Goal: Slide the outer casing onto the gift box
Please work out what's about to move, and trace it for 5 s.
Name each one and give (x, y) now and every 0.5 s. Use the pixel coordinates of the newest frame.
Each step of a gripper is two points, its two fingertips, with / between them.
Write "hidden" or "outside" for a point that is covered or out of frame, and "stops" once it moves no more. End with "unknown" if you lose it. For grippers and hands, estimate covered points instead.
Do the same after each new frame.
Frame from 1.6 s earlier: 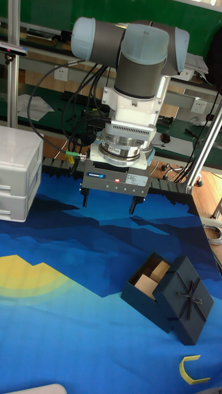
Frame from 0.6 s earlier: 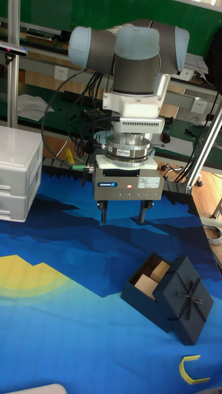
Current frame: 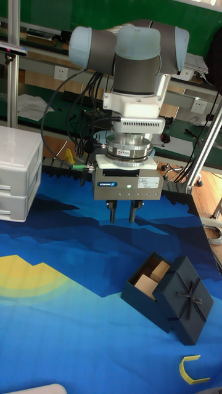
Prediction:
black two-finger gripper: (113, 223)/(131, 222) (115, 222)/(129, 222) (118, 222)/(126, 222) (119, 222)/(125, 222) (120, 222)/(126, 222) (120, 221)/(126, 221) (120, 219)/(126, 219) (119, 214)/(124, 214) (116, 209)/(122, 209) stops

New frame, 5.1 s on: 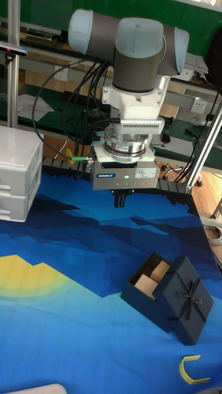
black two-finger gripper: (117, 207)/(122, 207) (117, 207)/(123, 207) (118, 207)/(124, 207) (119, 206)/(124, 206) (119, 205)/(125, 205) (120, 204)/(126, 204) (122, 206)/(127, 206) (123, 207)/(129, 207) (123, 208)/(129, 208) stops

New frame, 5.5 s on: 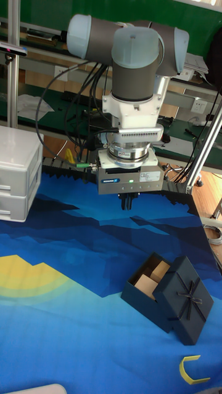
black two-finger gripper: (123, 209)/(129, 209) (124, 214)/(129, 213) (125, 218)/(130, 218) (129, 222)/(134, 221) (135, 225)/(140, 224) (135, 224)/(139, 223) (133, 222)/(138, 222) (132, 220)/(136, 220) (132, 220)/(137, 220) stops

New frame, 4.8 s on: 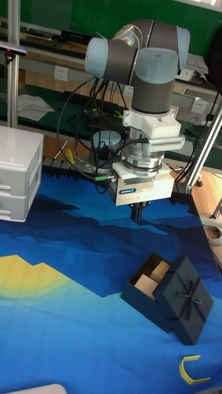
black two-finger gripper: (134, 220)/(138, 220) (134, 220)/(139, 219) (135, 219)/(140, 219) (133, 219)/(138, 219) (132, 219)/(136, 219) (137, 227)/(142, 227) (155, 248)/(160, 247) (169, 264)/(173, 263) (166, 262)/(171, 262) (164, 261)/(169, 260) (163, 260)/(168, 260)

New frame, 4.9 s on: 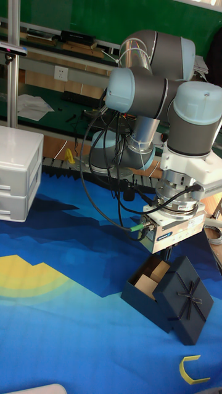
black two-finger gripper: (163, 260)/(167, 260) (165, 261)/(169, 261) (166, 263)/(171, 262) (167, 263)/(171, 263) (166, 263)/(170, 263) (165, 263)/(169, 263) (165, 263)/(170, 263) (166, 264)/(170, 263) (167, 264)/(171, 263) (168, 264)/(172, 263) (168, 263)/(173, 262)

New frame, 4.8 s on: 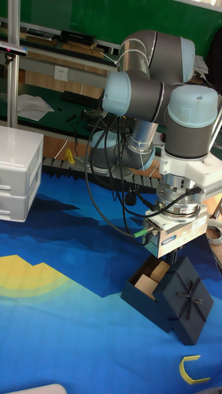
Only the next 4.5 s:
black two-finger gripper: (169, 264)/(173, 263) (168, 260)/(172, 259) (165, 255)/(169, 255) (159, 250)/(163, 249) (153, 244)/(157, 243) (151, 242)/(155, 242) (156, 248)/(160, 247) (164, 255)/(168, 254) (178, 266)/(182, 265) (204, 292)/(208, 291)

